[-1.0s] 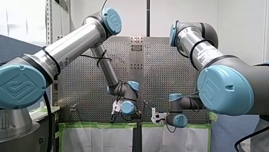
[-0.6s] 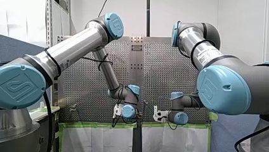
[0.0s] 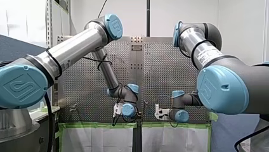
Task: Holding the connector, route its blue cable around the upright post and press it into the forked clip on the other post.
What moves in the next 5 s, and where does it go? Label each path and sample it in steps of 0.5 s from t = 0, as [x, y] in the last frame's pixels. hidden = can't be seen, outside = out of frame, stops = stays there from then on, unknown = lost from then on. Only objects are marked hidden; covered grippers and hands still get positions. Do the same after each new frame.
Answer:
blue cable with connector: [150, 115] [151, 115] [152, 114] [152, 113] [153, 113] [154, 113] [154, 112] [153, 111] [153, 110] [152, 109] [152, 107]
robot's left gripper: [135, 111] [135, 112] [136, 111] [136, 110] [137, 109] [138, 108] [138, 105] [137, 104] [136, 103] stops
robot's right gripper: [162, 112] [163, 111] [165, 110] [166, 109] [169, 110] [168, 106] [169, 106] [168, 105] [168, 104] stops

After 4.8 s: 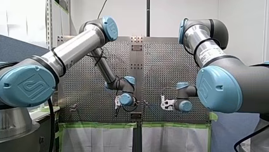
robot's left gripper: [135, 102] [135, 102] [137, 103] [137, 105] [144, 106] [146, 106] [145, 106] [146, 101] [146, 92] [144, 84] [142, 76]

